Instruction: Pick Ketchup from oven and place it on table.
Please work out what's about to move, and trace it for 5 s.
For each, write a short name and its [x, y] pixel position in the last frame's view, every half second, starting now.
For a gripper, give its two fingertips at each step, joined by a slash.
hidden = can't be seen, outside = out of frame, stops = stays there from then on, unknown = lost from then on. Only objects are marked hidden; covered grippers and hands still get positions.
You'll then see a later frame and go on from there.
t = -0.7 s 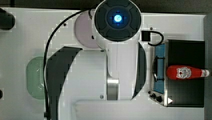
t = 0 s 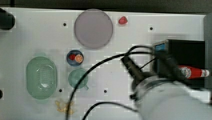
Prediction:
red ketchup bottle: [186, 72] [186, 72] [186, 72] [186, 72] [186, 73] [188, 74] [188, 73] [166, 62] [142, 51] hidden hidden
gripper: [146, 84]/[130, 62] [175, 88]/[168, 67] [192, 88]/[190, 68] [192, 80]/[193, 62] [181, 85]/[180, 69] [185, 82]/[186, 69] [184, 83]/[182, 70] [177, 65]/[172, 50] [134, 47]/[124, 34] [115, 63]/[106, 53] [115, 73]/[108, 65]

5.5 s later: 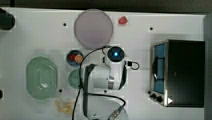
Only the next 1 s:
gripper: [116, 74]/[108, 64] [115, 69]/[105, 58] [117, 49]/[103, 32]

